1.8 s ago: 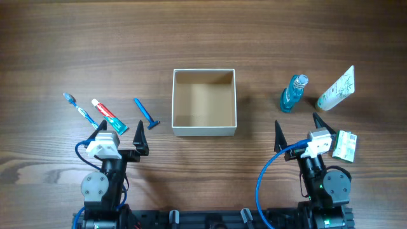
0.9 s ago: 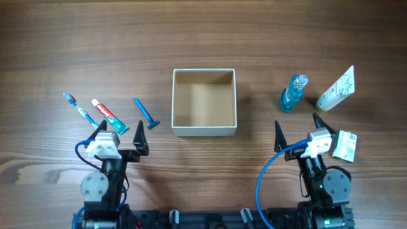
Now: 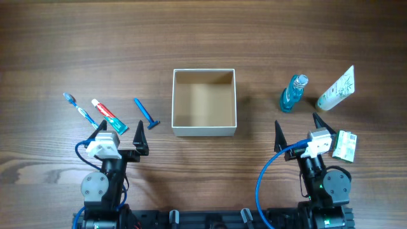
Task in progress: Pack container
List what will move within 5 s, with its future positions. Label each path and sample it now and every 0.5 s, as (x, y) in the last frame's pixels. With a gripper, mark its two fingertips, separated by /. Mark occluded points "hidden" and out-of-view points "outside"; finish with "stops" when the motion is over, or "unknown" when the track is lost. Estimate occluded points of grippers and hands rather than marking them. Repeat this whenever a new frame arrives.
blue mouthwash bottle: (293, 93) (293, 93) (293, 93) (293, 93) (293, 93) (293, 93) (293, 93) (275, 76) (227, 81) (191, 86) (189, 88)
robot's left gripper: (106, 121)/(140, 122) (106, 121)/(140, 122) (106, 121)/(140, 122) (96, 108)/(132, 105) (101, 104)/(136, 97) (102, 104)/(136, 97) (102, 104)/(136, 97) (75, 112)/(110, 97) (73, 115)/(107, 99) stops
robot's right gripper: (278, 122)/(312, 114) (278, 122)/(312, 114) (278, 121)/(312, 115) (289, 110)/(326, 106) (291, 71)/(326, 74) (286, 84)/(318, 89) (292, 85)/(302, 86) (276, 74)/(288, 73) (204, 66)/(217, 64) (186, 75)/(197, 75) (173, 83)/(204, 79)

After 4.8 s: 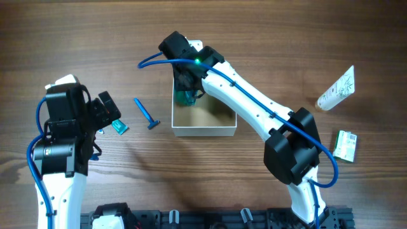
white lotion tube: (336, 91) (336, 91) (336, 91) (336, 91) (336, 91) (312, 77) (252, 63) (217, 74) (214, 76) stops
robot's right gripper: (185, 80)/(197, 79) (175, 76)/(208, 71) (335, 49)/(376, 66) (332, 78)/(364, 90) (343, 85)/(345, 85) (331, 76)/(332, 76) (240, 56)/(241, 55) (216, 64)/(217, 64) (211, 66)/(225, 64) (310, 57)/(329, 65) (316, 109)/(342, 133)

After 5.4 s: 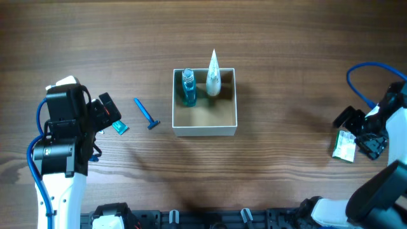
green and white soap box: (345, 146) (345, 146) (343, 146) (340, 144) (350, 128) hidden (206, 106) (203, 114) stops
robot's left gripper: (74, 117)/(108, 102) (74, 118)/(108, 102) (74, 118)/(108, 102) (74, 118)/(108, 102) (74, 118)/(108, 103) (74, 118)/(108, 103) (74, 118)/(108, 103) (74, 118)/(108, 103) (74, 118)/(108, 103) (92, 114)/(122, 98) (128, 117)/(151, 99)
robot's right gripper: (335, 127)/(358, 149) (340, 127)/(368, 145) (329, 138)/(354, 154) (333, 139)/(345, 147) (334, 89)/(349, 93) (220, 109)/(225, 93) (213, 115)/(216, 101) (211, 119)/(222, 88) (247, 82)/(285, 71) (311, 82)/(344, 94) (301, 85)/(332, 97)

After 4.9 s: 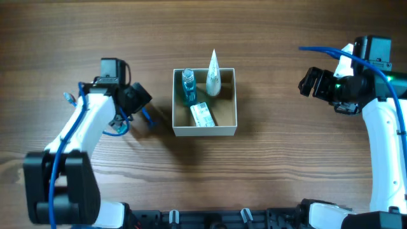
blue razor: (146, 114) (146, 114) (147, 114) (143, 107) hidden hidden (214, 111) stops
robot's left gripper: (122, 119)/(144, 100) (139, 118)/(157, 106) (145, 117)/(150, 114) (138, 90)/(139, 90) (199, 107)/(199, 108) (209, 104)/(211, 116) (112, 81)/(150, 86) (80, 120)/(103, 99) (92, 111)/(116, 93) (96, 112)/(119, 94) (104, 111)/(115, 102)

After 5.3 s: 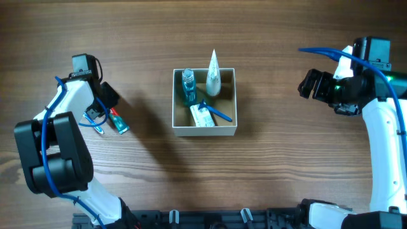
blue razor: (214, 111) (214, 111) (214, 111) (214, 109) (214, 105) stops
red and teal toothpaste tube: (114, 115) (121, 109) hidden hidden (203, 124) stops
blue and white toothbrush: (83, 113) (83, 113) (83, 113) (83, 113) (83, 113) (83, 113) (83, 111) (82, 101) (82, 91) (123, 76) (187, 88)
robot's left gripper: (106, 109)/(112, 104) (114, 101)/(115, 100) (190, 107)/(191, 107) (208, 103)/(208, 103) (191, 75)/(209, 104) (42, 116)/(67, 91) (71, 127)/(90, 108) (79, 121)/(85, 114) (83, 116)/(83, 115) (124, 58)/(125, 58) (196, 102)/(197, 103)

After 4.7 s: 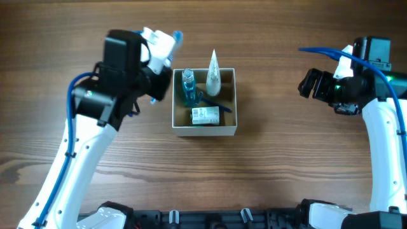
blue and white toothbrush: (165, 67) (202, 102) (203, 115) stops
robot's left gripper: (169, 70)/(170, 71) (202, 103)/(202, 104) (203, 101)/(206, 115) (126, 66)/(161, 77) (89, 67)/(128, 67) (85, 128)/(126, 127) (86, 129)/(126, 127) (86, 129)/(126, 128) (87, 129)/(126, 128) (87, 129)/(126, 128) (88, 135)/(127, 134)
robot's right gripper: (301, 87)/(332, 98) (301, 85)/(332, 97) (301, 86)/(332, 97) (268, 64)/(302, 63) (269, 59)/(304, 57) (288, 116)/(324, 118) (284, 117)/(319, 120) (300, 141)/(335, 143) (275, 122)/(310, 114) stops

